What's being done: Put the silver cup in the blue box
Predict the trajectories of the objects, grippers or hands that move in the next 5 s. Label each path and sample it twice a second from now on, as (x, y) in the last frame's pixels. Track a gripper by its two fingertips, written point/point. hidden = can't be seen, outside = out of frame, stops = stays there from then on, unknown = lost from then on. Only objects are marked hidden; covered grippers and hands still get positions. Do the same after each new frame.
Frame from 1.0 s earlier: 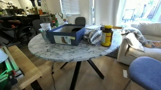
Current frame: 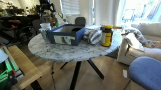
silver cup: (45, 34) (45, 34) (45, 34) (44, 33) (41, 30) (39, 27) (43, 19) (46, 12) (56, 15) (59, 15) (61, 18)
gripper: (53, 17)/(44, 18) (55, 19)/(45, 19) (54, 26)/(45, 27) (52, 29)/(48, 30) (48, 29)/(48, 29) (42, 21)/(42, 21) (42, 14)/(42, 14) (48, 5)/(47, 5) (60, 9)/(60, 9) (62, 12)/(61, 11) (64, 11)/(64, 11)

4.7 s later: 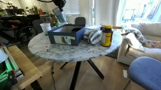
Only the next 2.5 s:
silver cup: (60, 15) (62, 19) (65, 23) (68, 27) (67, 30) (67, 30)
gripper: (62, 11)/(62, 11) (66, 13)/(66, 13) (70, 22)/(70, 22) (69, 24)/(69, 24) (68, 25)/(68, 25) (67, 19)/(64, 17)

